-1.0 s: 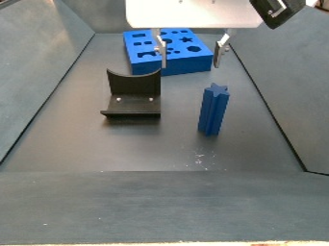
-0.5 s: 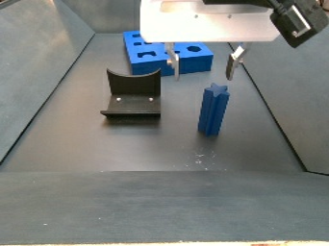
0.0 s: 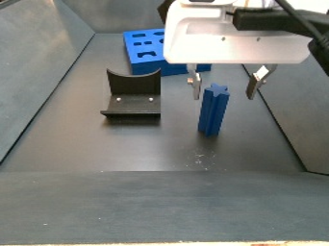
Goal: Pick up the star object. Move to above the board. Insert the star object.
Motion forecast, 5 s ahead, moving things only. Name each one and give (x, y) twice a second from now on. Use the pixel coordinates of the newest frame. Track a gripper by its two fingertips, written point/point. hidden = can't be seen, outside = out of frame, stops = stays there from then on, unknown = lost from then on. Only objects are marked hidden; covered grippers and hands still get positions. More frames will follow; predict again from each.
blue star peg: (213, 110) (216, 108) (216, 109) (216, 109) (217, 98) (215, 68) (214, 38) (209, 18) (202, 6) (195, 1) hidden
gripper: (200, 98)/(246, 98) (210, 107)/(230, 107) (210, 108)/(229, 108) (210, 108)/(229, 107) (208, 95)/(228, 95) (206, 62)/(228, 63) (205, 28)/(230, 30) outside outside outside outside

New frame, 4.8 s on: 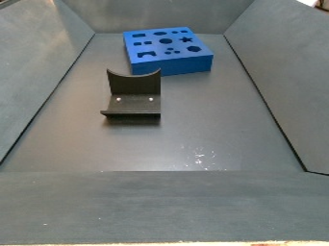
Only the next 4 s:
blue star peg: hidden hidden hidden (180, 5) (185, 8) (190, 13) (191, 19) (191, 25) (191, 29)
gripper: outside outside outside outside outside/(199, 1) (186, 6)/(199, 7) (188, 13)/(200, 14) (187, 18)/(199, 19) (188, 23)/(199, 24)

